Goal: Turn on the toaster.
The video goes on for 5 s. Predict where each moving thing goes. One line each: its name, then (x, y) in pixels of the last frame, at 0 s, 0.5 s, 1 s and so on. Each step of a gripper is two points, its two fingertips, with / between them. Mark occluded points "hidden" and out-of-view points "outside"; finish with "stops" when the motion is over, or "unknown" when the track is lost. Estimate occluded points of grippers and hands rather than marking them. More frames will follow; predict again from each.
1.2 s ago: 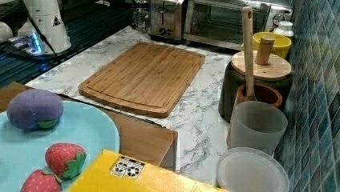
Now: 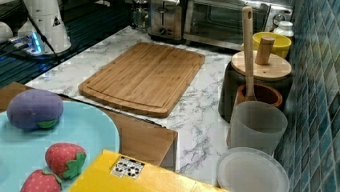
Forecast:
black toaster lever: (161, 11) (161, 11) (161, 11) (161, 11) (161, 11) (161, 11) (161, 11) (161, 13) (161, 16) (161, 19) (161, 22)
robot gripper: outside outside outside outside outside outside (159, 6)/(163, 7) (160, 10)/(163, 10) (160, 13)/(163, 14) (160, 17)/(163, 17) (159, 20)/(163, 20)

